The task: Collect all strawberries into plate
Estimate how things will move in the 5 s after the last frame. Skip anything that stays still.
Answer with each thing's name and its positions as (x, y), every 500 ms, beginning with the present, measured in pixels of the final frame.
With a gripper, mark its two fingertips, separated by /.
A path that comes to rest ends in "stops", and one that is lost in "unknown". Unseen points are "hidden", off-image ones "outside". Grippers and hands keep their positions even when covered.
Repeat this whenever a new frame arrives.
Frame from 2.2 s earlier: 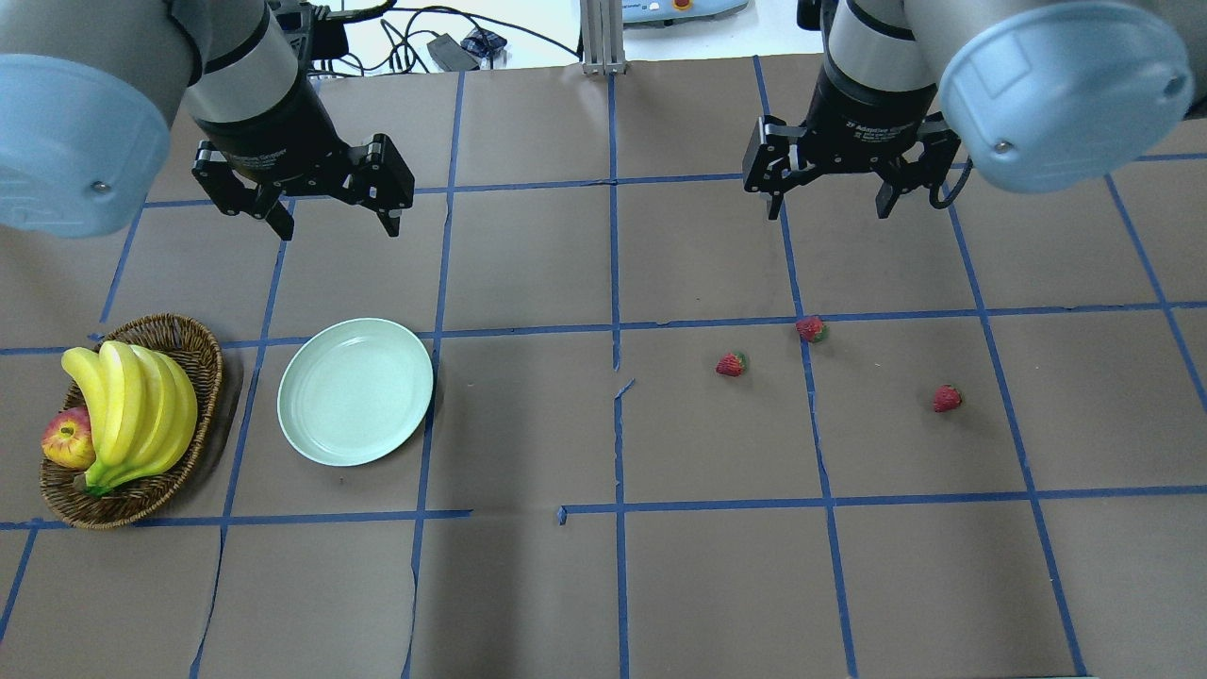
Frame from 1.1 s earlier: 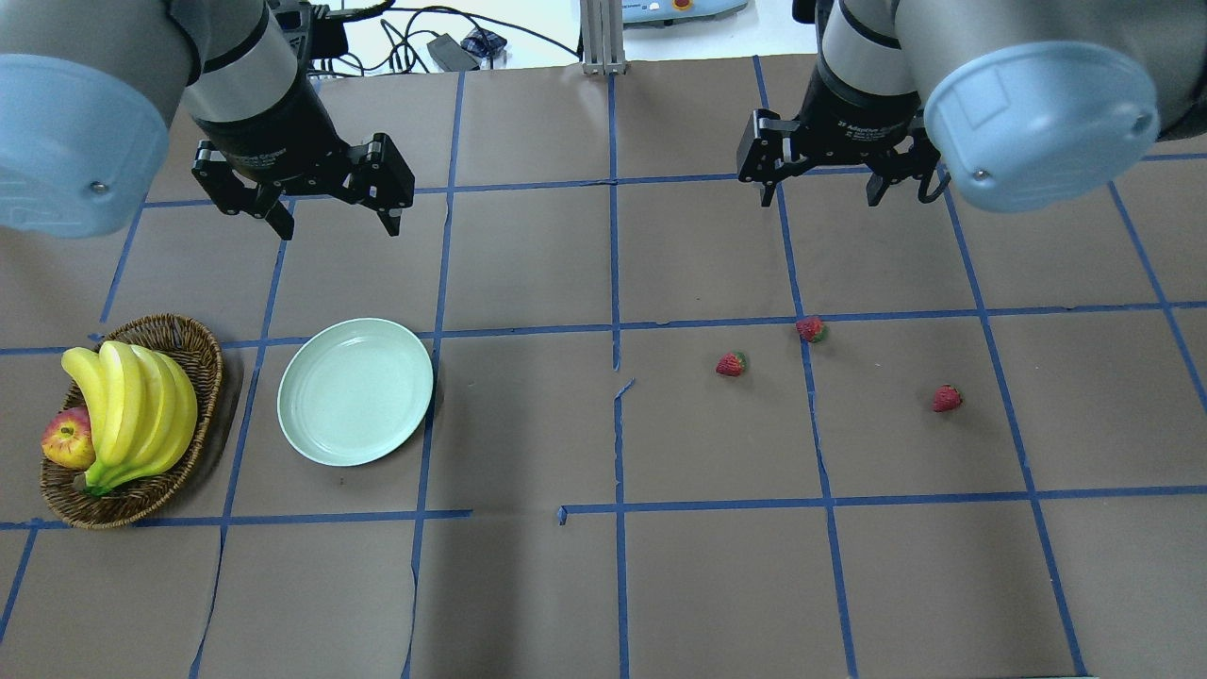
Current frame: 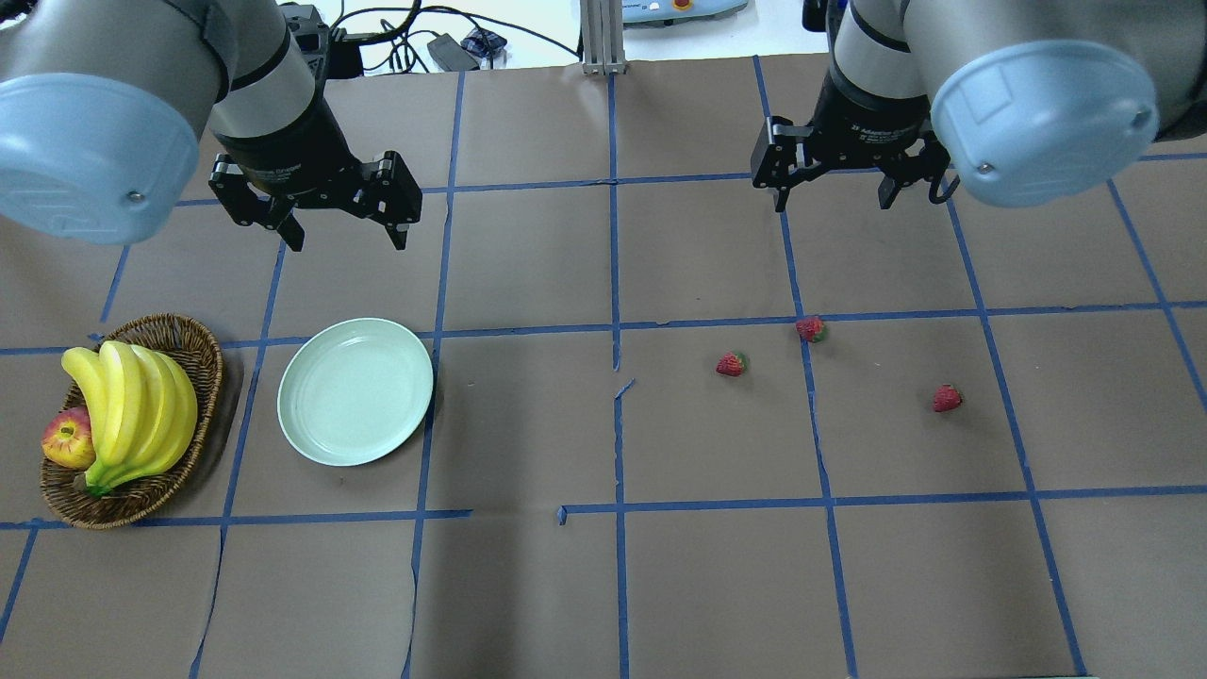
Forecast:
robot's left gripper: (305, 244)/(399, 242) (313, 252)/(406, 249) (329, 260)/(421, 258) (335, 254)/(426, 251) stops
robot's right gripper: (786, 204)/(881, 202) (873, 245)/(960, 236) (921, 326)/(997, 316) (911, 406)/(976, 391) (928, 422)/(987, 406) (951, 414)/(962, 411) (951, 414)/(962, 412) (949, 409)/(964, 405) (943, 401)/(971, 394) (939, 395)/(966, 388) (934, 367)/(955, 363)

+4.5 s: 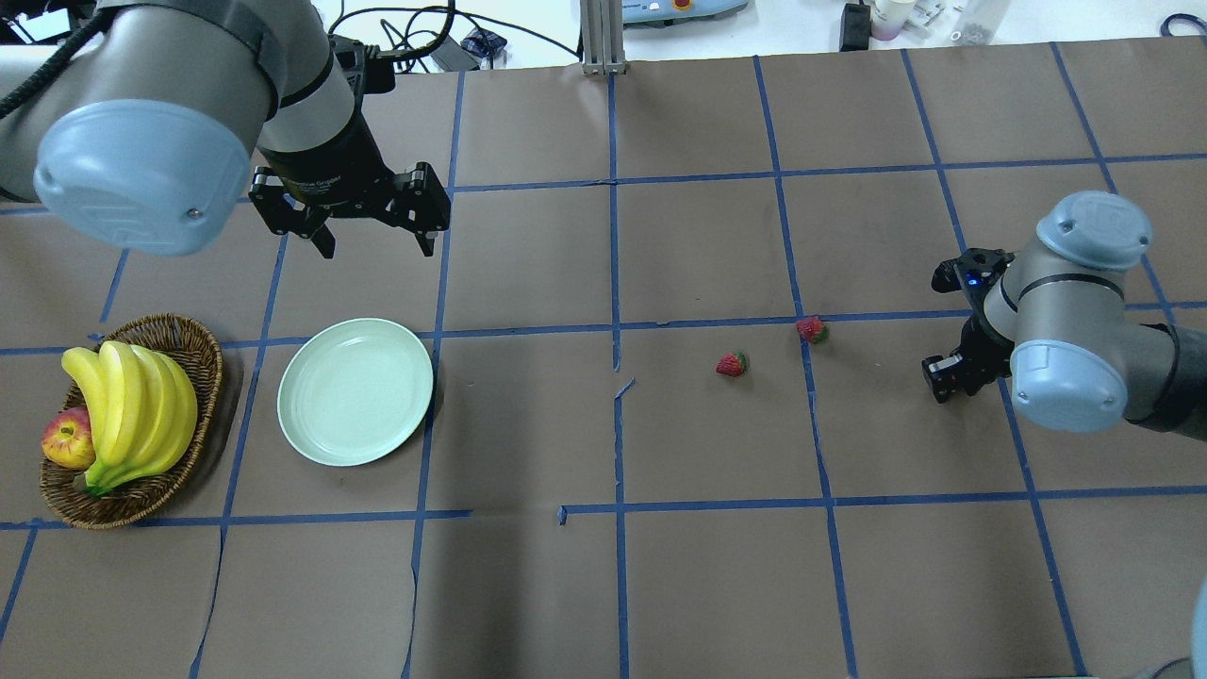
red strawberry: hidden hidden hidden (641, 367) (566, 384) stops
red strawberry: (811, 328) (811, 328) hidden hidden hidden hidden (811, 328) (811, 328) (815, 326) (819, 317) (774, 289)
robot's right gripper: (939, 394)/(966, 388) (931, 363)/(952, 359) (798, 350)/(820, 349) (628, 371)/(650, 375) (560, 386)/(582, 391) (587, 347)/(653, 358) (730, 297)/(799, 303) (786, 322)/(855, 321) (793, 338)/(842, 337) (806, 326)/(830, 326) (772, 288)/(797, 290)

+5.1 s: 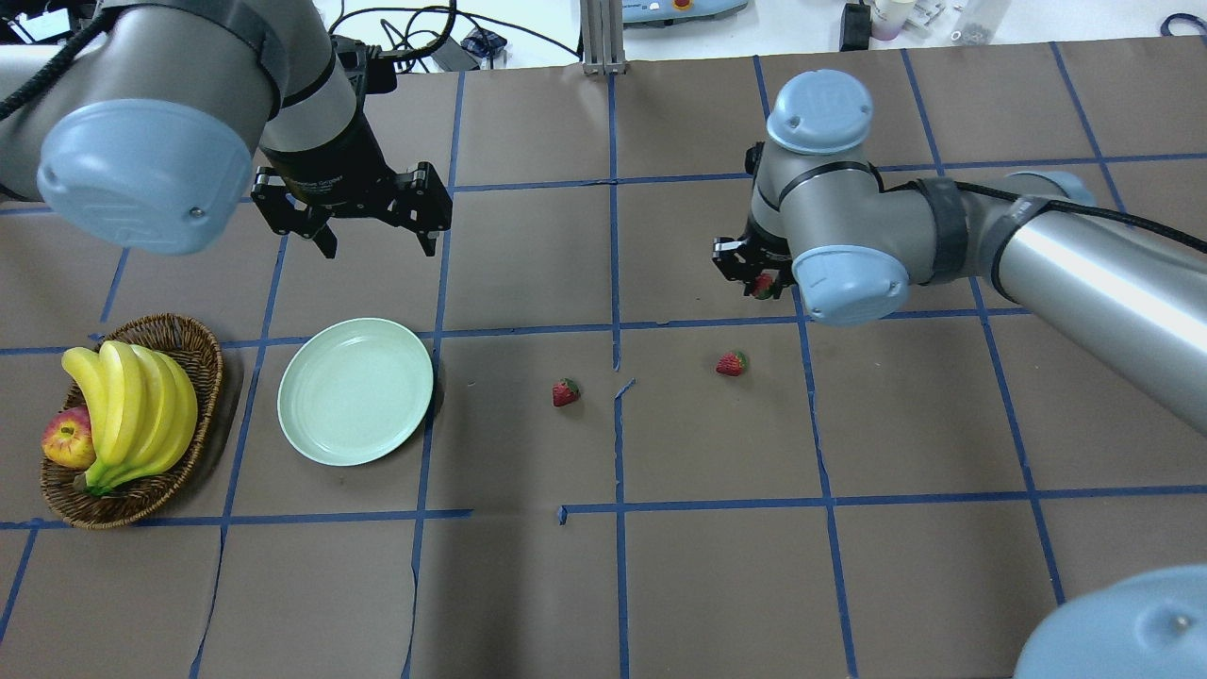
red strawberry: (762, 285) (625, 367) hidden (598, 381) (598, 381) (598, 381) (598, 381) (598, 381) hidden hidden hidden
red strawberry: (732, 364) hidden hidden hidden (732, 364) (730, 362) (724, 355) (709, 340) (607, 368) (516, 410) (518, 412)
robot's right gripper: (751, 290)/(776, 292) (613, 363)/(637, 369) (589, 397)/(613, 403) (584, 361)/(650, 376) (670, 320)/(736, 330) (698, 343)/(756, 349) (712, 354)/(746, 358) (704, 329)/(726, 332) (589, 333)/(611, 342) (513, 395)/(535, 404) (507, 379)/(554, 395)

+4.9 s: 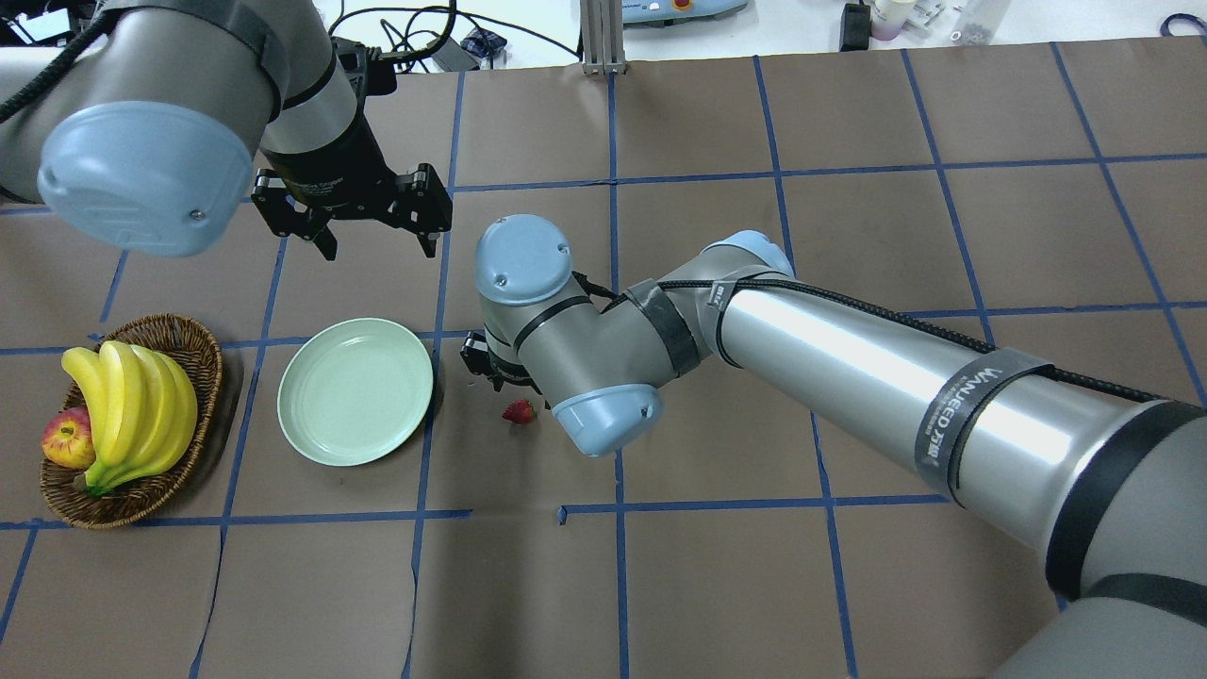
red strawberry: (519, 411) (514, 416) (511, 419) (511, 419) (511, 419) (511, 419) (511, 419) (511, 419) (506, 417) (495, 401) (431, 376)
robot's left gripper: (337, 253)/(429, 249) (336, 253)/(428, 249) (336, 252)/(428, 249) (340, 261)/(430, 257) (359, 279)/(447, 273) (427, 352)/(506, 351) (449, 399)/(519, 404) (459, 407)/(524, 412) (473, 418)/(526, 421) (492, 411)/(516, 412) (426, 370)/(450, 374)
robot's right gripper: (505, 383)/(548, 399) (593, 317)/(664, 334) (761, 285)/(844, 289) (892, 227)/(989, 221) (893, 208)/(999, 212) (843, 208)/(946, 219) (842, 200)/(939, 207) stops

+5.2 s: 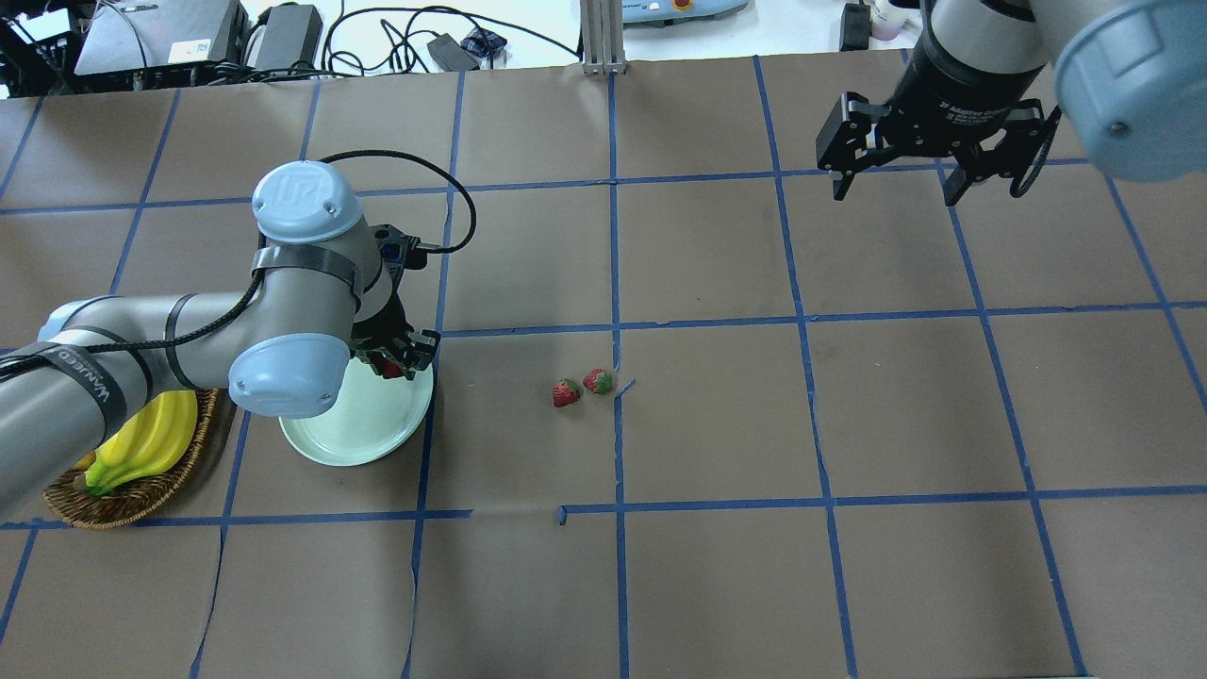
red strawberry: (564, 392) (564, 392) (564, 392) (564, 392) (564, 392) (558, 390) (529, 382) (414, 376) (345, 368) hidden (360, 356)
robot's left gripper: (385, 370)/(410, 374) (390, 387)/(449, 391) (495, 380)/(560, 375) (521, 392)/(581, 387) (526, 396)/(580, 393) (537, 394)/(575, 392) (529, 373)/(552, 373) (391, 349)/(413, 351) (325, 373)/(353, 376) (398, 349)/(468, 346) (540, 358)/(608, 341)

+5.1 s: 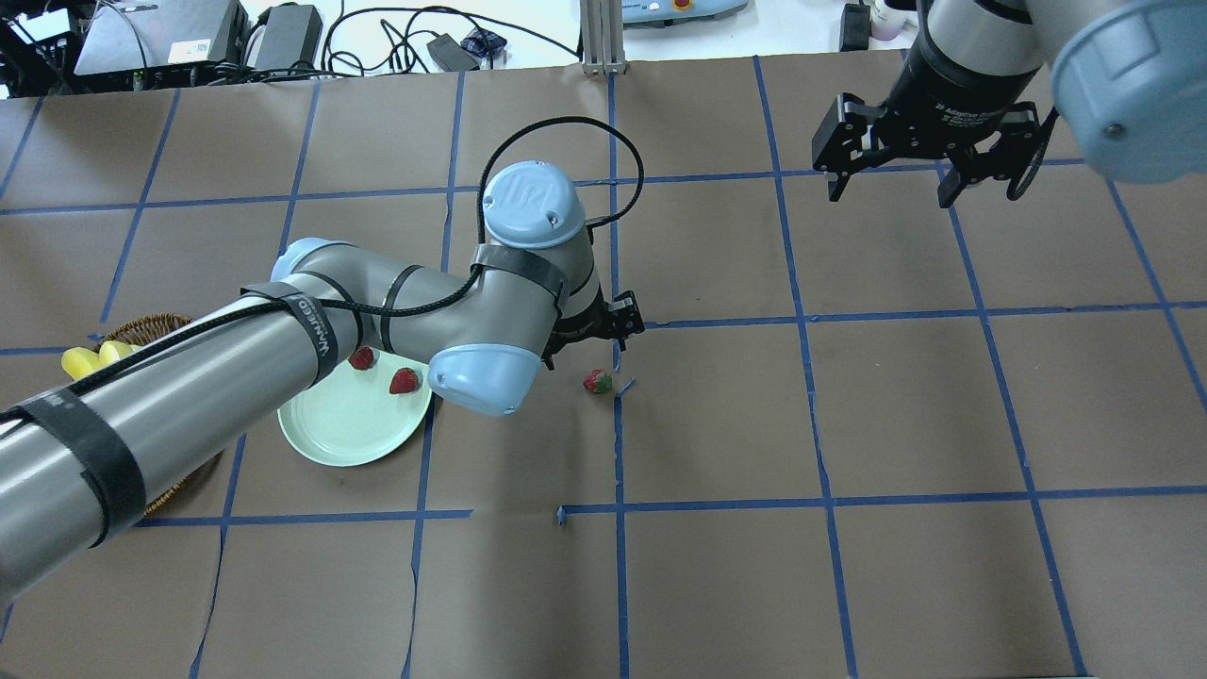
red strawberry: (598, 381) (598, 381) (587, 370) (507, 334) (400, 353) (357, 388) (352, 419) (349, 438) stops
robot's left gripper: (552, 362)/(618, 344) (570, 386)/(627, 368) (580, 376)/(605, 370) (500, 331)/(526, 328) (376, 344)/(402, 345) (339, 380)/(375, 382) (349, 277)/(426, 278) (310, 183)/(401, 184) (298, 178)/(392, 179) (296, 198)/(391, 197) (306, 207)/(401, 201)
robot's right gripper: (836, 193)/(937, 200) (837, 194)/(937, 200) (838, 194)/(938, 201) (838, 193)/(939, 199) (840, 192)/(941, 198) (841, 193)/(941, 199) (840, 195)/(941, 201) (840, 198)/(940, 204) (830, 194)/(929, 204) (829, 180)/(929, 190) (797, 194)/(899, 197)

